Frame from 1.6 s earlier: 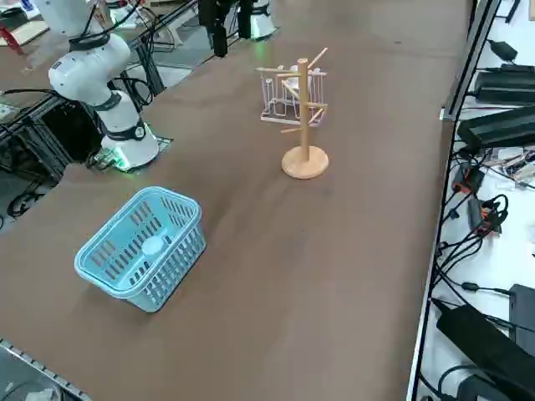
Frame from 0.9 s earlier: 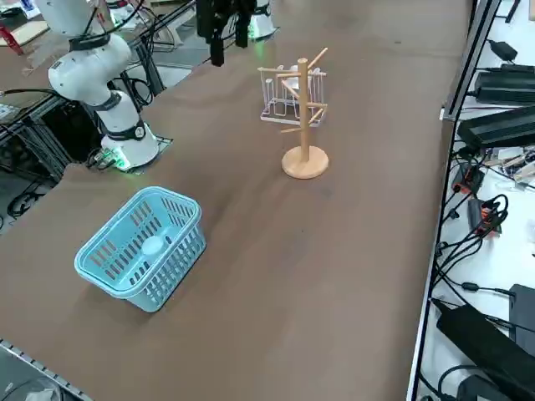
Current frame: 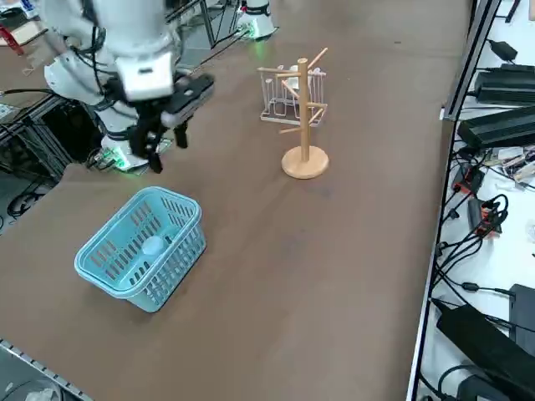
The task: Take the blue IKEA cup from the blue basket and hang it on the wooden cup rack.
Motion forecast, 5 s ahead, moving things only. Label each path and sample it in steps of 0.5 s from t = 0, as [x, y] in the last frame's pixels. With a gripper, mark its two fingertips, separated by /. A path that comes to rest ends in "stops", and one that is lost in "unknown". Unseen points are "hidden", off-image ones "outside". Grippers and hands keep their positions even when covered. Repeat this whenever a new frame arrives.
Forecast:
gripper: [158, 171]/[184, 146] [138, 213]/[161, 187] [143, 231]/[163, 204] [147, 255]/[164, 227] [150, 262]/[166, 234] [151, 263]/[166, 235] [150, 263]/[166, 235] [148, 263]/[163, 235] [146, 264]/[160, 235] [147, 262]/[160, 236] [150, 261]/[161, 237]

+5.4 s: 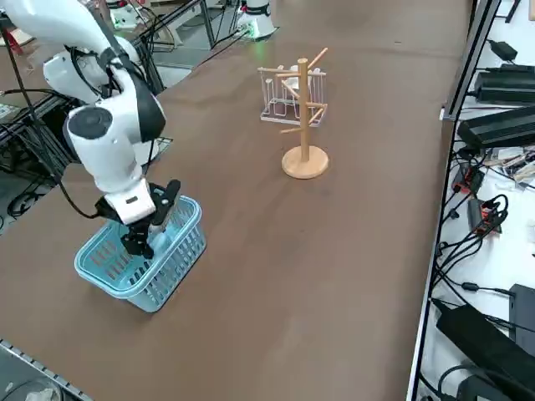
light blue cup: [159, 247] [164, 209] [169, 171] [174, 133] [208, 109] [241, 85] [275, 61] [290, 66] [298, 69] [304, 73] [305, 77]
gripper: [150, 257]/[161, 233] [135, 233]/[149, 209] [124, 199]/[140, 173] [160, 139]/[170, 109] [204, 95]/[206, 63] [241, 64]/[236, 32] [270, 71]/[262, 41] [285, 77]/[277, 47] [296, 78]/[288, 49] [300, 83]/[292, 54] [302, 86]/[294, 58]

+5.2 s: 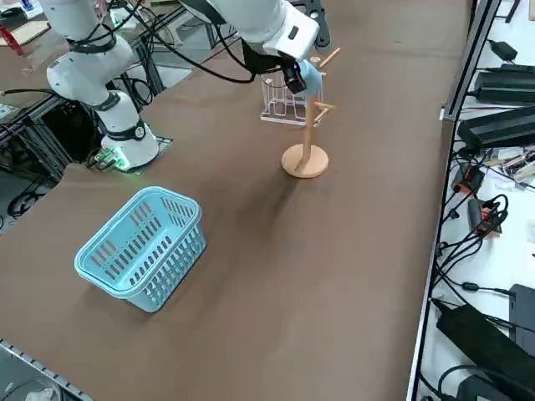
light blue cup: [306, 79] [298, 82] [290, 85] stops
gripper: [302, 87]/[295, 58] [303, 89]/[294, 55] [303, 89]/[294, 55] [284, 75]/[281, 41] [256, 63]/[267, 35] [252, 52]/[275, 34] [237, 44]/[264, 28] [232, 48]/[260, 30] stops

